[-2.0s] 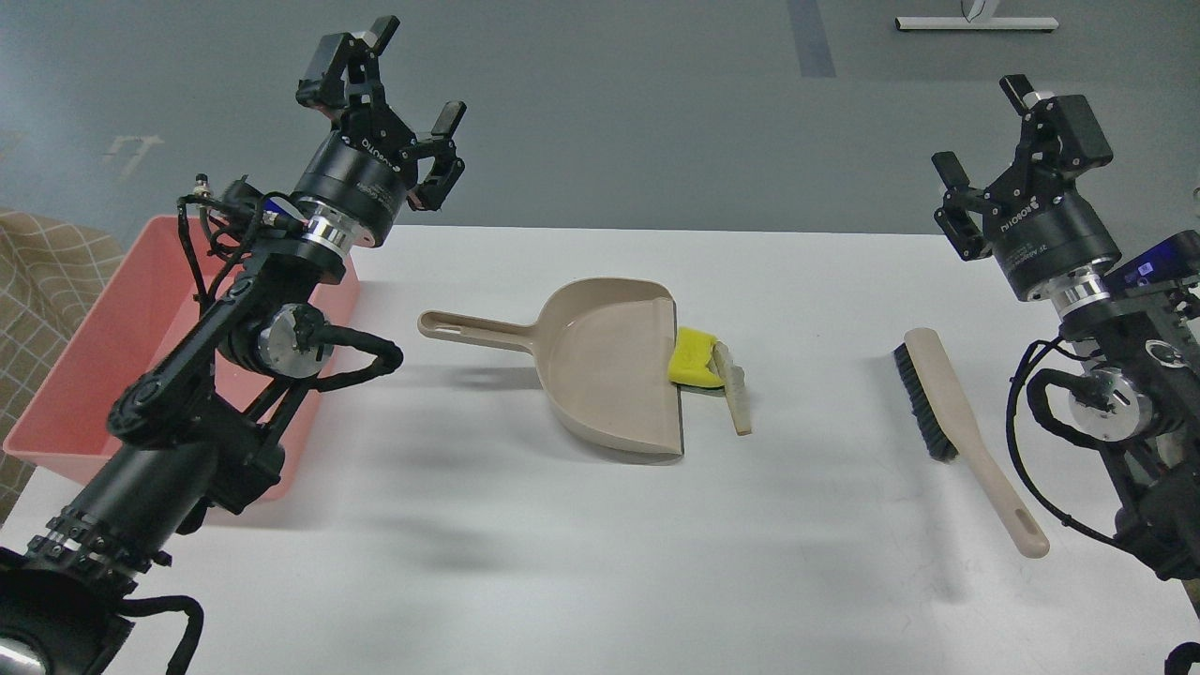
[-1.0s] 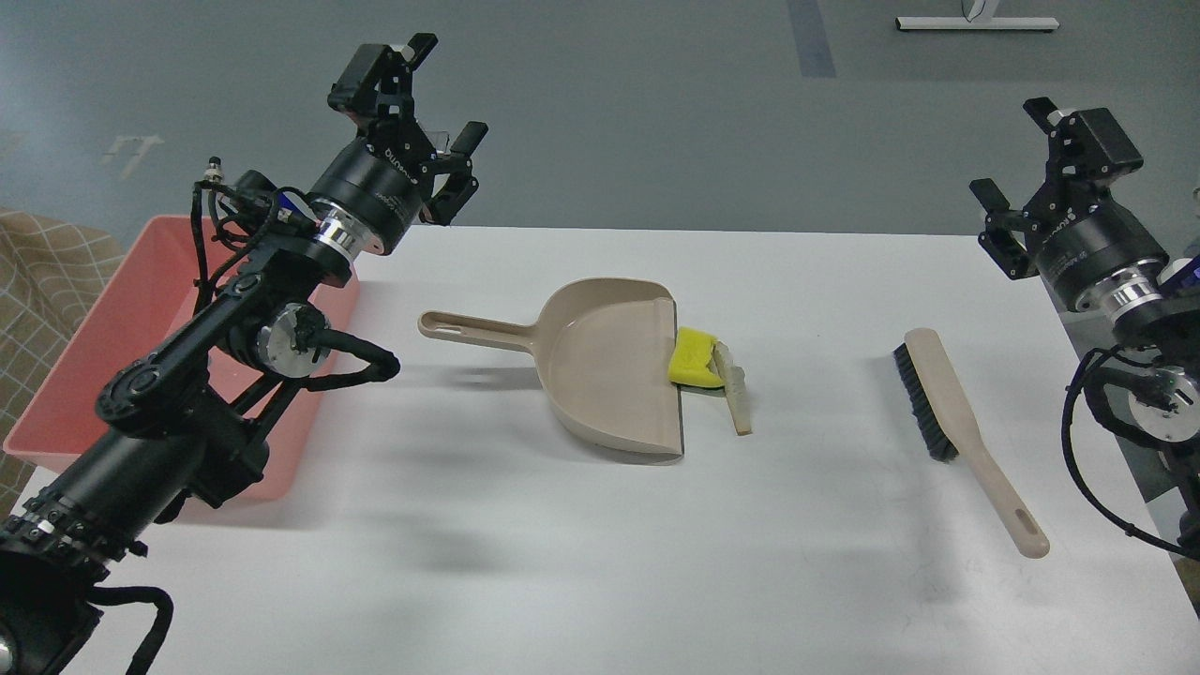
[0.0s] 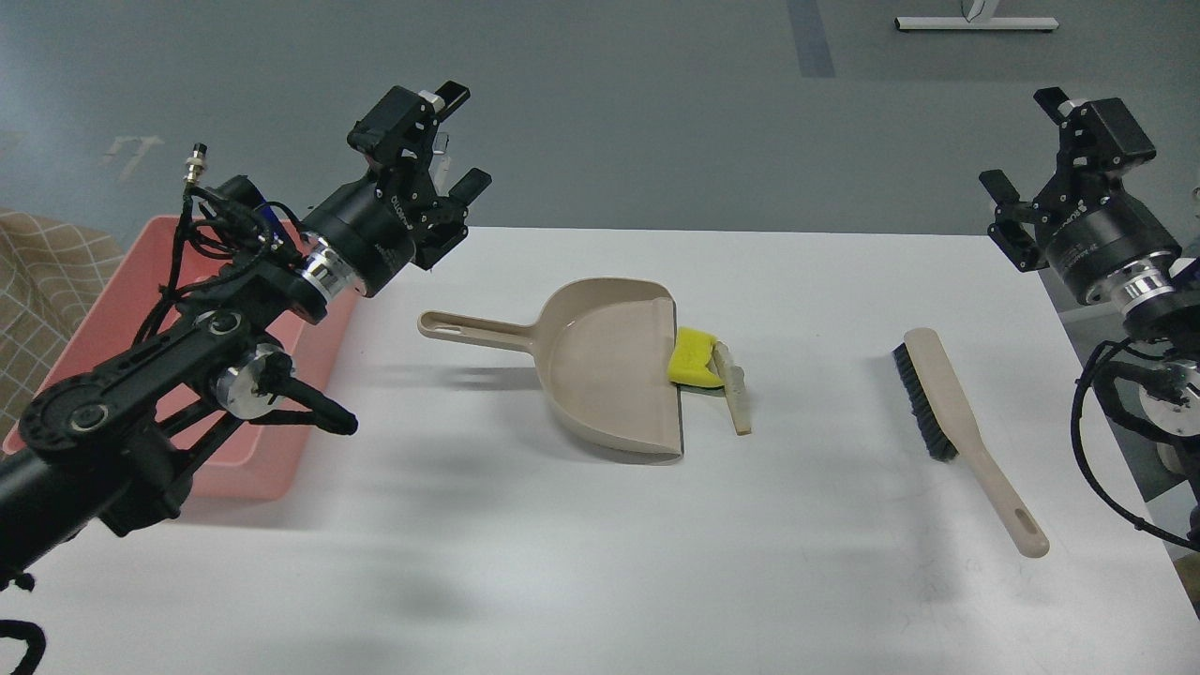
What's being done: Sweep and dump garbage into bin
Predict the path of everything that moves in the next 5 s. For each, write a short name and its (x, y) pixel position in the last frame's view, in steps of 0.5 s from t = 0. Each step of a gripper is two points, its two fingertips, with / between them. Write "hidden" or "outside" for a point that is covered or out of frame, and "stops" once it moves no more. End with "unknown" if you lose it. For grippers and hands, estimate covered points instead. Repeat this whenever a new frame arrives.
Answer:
robot's left gripper: (450, 85)/(474, 164) (448, 269)/(430, 313) (447, 327)/(424, 369) (461, 318)/(438, 364) (485, 304)/(463, 352) (487, 293)/(467, 338) (484, 314)/(484, 314) (484, 318)/(484, 318) (489, 317)/(489, 317) (499, 311)/(499, 311) (504, 312)/(504, 312)
robot's right gripper: (1047, 94)/(991, 169) (1044, 96)/(989, 171) (1042, 96)/(987, 171) (1043, 94)/(988, 169) (1046, 92)/(990, 167) (1047, 90)/(991, 165) (1057, 87)/(1001, 163) (1092, 79)/(1037, 158) (1111, 277)/(1133, 339) (1082, 437)/(1142, 479) (997, 465)/(1038, 487)

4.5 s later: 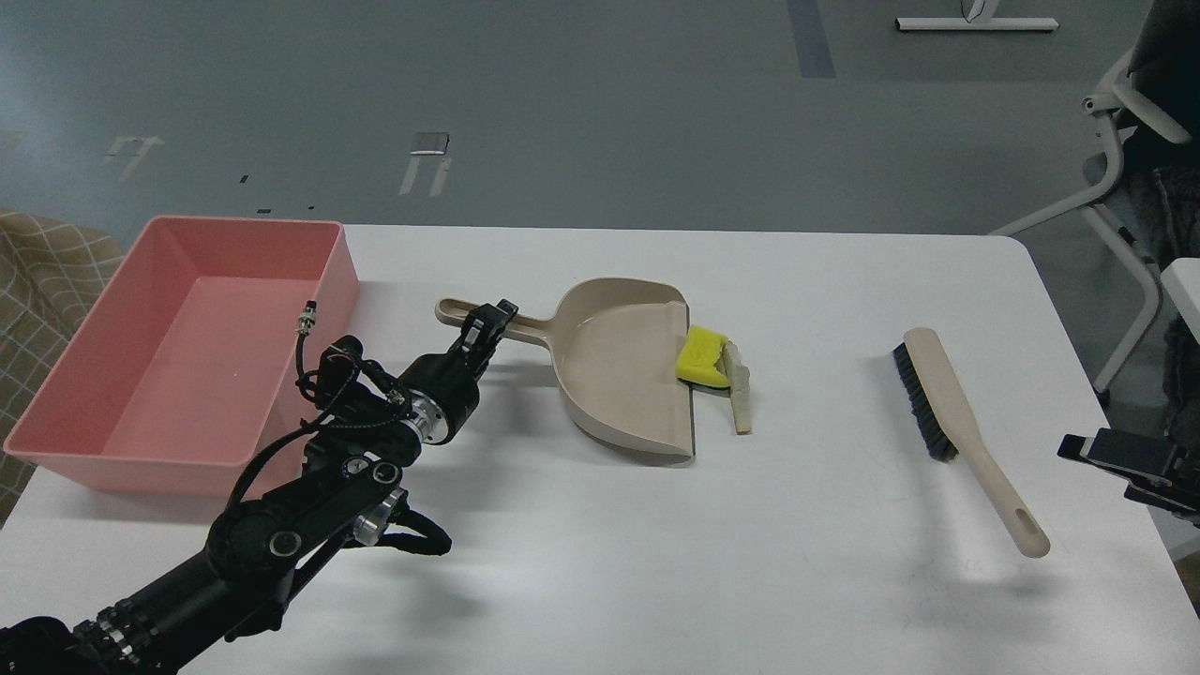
beige dustpan: (606, 358) (609, 358) (612, 358) (613, 358) (611, 358) (611, 358) (610, 360) (611, 360) (617, 358) (615, 285) (420, 154)
beige hand brush: (958, 426) (958, 426) (958, 426) (955, 427) (947, 431) (893, 376) (793, 387) (675, 367) (741, 338) (897, 383) (900, 394)
yellow sponge: (703, 358) (704, 358) (705, 357) (705, 356) (705, 356) (705, 356) (703, 356) (617, 371) (607, 373) (597, 299) (395, 169)
triangular bread slice: (737, 386) (739, 386) (739, 386) (739, 386) (739, 386) (739, 386) (737, 386) (653, 399) (639, 399) (636, 316) (438, 182)
robot's left gripper: (499, 311)/(499, 311) (504, 312)/(504, 312) (508, 312)/(508, 312) (507, 310)/(507, 310) (505, 310)/(505, 310) (505, 310)/(505, 310) (504, 311)/(504, 311) (506, 312)/(506, 312) (509, 308)/(509, 308) (491, 262)/(491, 262) (288, 152)/(288, 152)
robot's right gripper: (1081, 438)/(1141, 479) (996, 465)/(1037, 487) (972, 486)/(1012, 500) (970, 494)/(992, 501) (977, 510)/(977, 510) (938, 442)/(938, 442) (816, 462)/(816, 462) (696, 449)/(696, 449) (762, 415)/(762, 415) (929, 456)/(929, 456) (922, 475)/(922, 475)

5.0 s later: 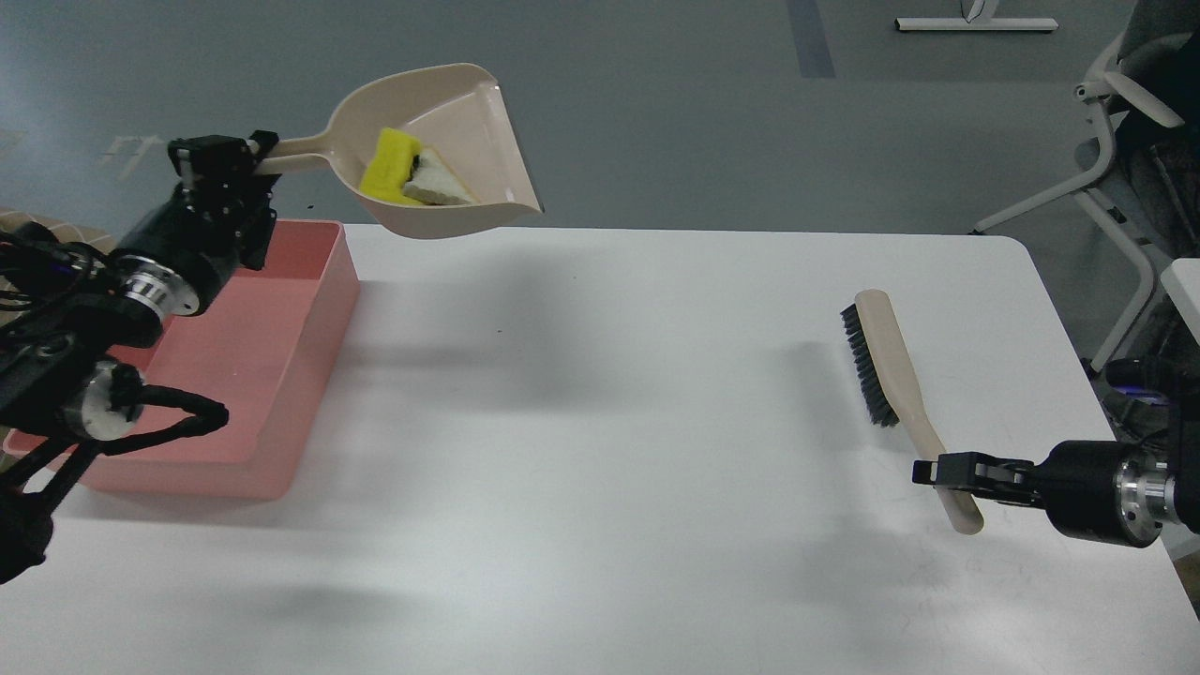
beige dustpan: (416, 152) (178, 212) (64, 217) (41, 173) (15, 115) (232, 26) (530, 214) (596, 306) (585, 339) (581, 351) (579, 362)
beige hand brush: (900, 394) (898, 396) (896, 396) (892, 394) (888, 392) (890, 382) (920, 385) (926, 393) (921, 397) stops
yellow sponge: (392, 167) (163, 232) (30, 232) (116, 254) (234, 286) (254, 289) stops
triangular bread slice: (435, 180) (219, 232) (98, 242) (157, 282) (235, 333) (251, 343) stops
robot's left gripper: (283, 150)/(283, 150) (16, 217)/(16, 217) outside outside outside outside (448, 127)/(448, 127) (474, 255)/(474, 255) (471, 289)/(471, 289) (470, 307)/(470, 307) (468, 290)/(459, 340)
robot's right gripper: (922, 475)/(922, 475) (920, 476)/(920, 476) (918, 476)/(918, 476) (913, 478)/(913, 478) (910, 476)/(910, 476) (912, 462)/(912, 462) (938, 462)/(938, 462) (947, 471)/(947, 471) (940, 478)/(940, 478) (937, 479)/(937, 479) (930, 479)/(930, 479)

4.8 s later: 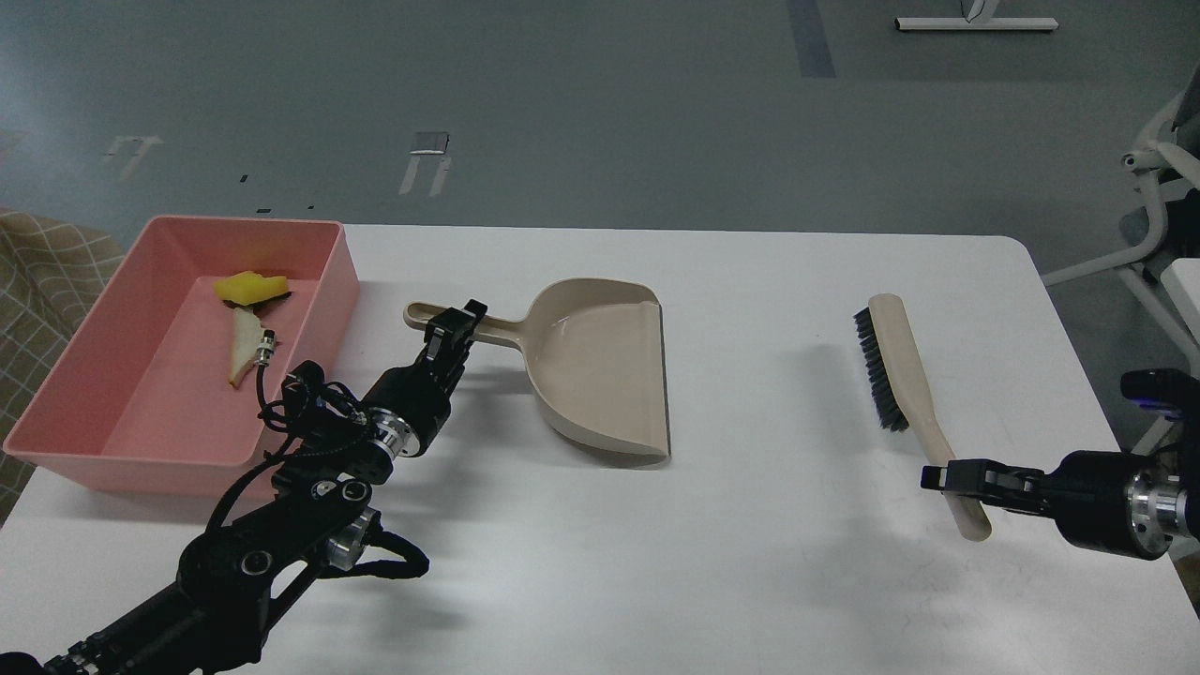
robot's left gripper: (469, 292)/(460, 339) (492, 327)/(475, 372) (465, 340)/(445, 380) (452, 323)/(434, 363) (428, 295)/(411, 334) (401, 257)/(388, 299) outside/(272, 79) outside outside outside outside
robot's right gripper: (931, 480)/(931, 480) (930, 476)/(930, 476) (939, 474)/(939, 474) (935, 479)/(939, 481) (923, 476)/(957, 491) (978, 443)/(1034, 480) (1154, 170)/(1159, 249) outside outside outside/(1089, 13) outside/(1035, 25)

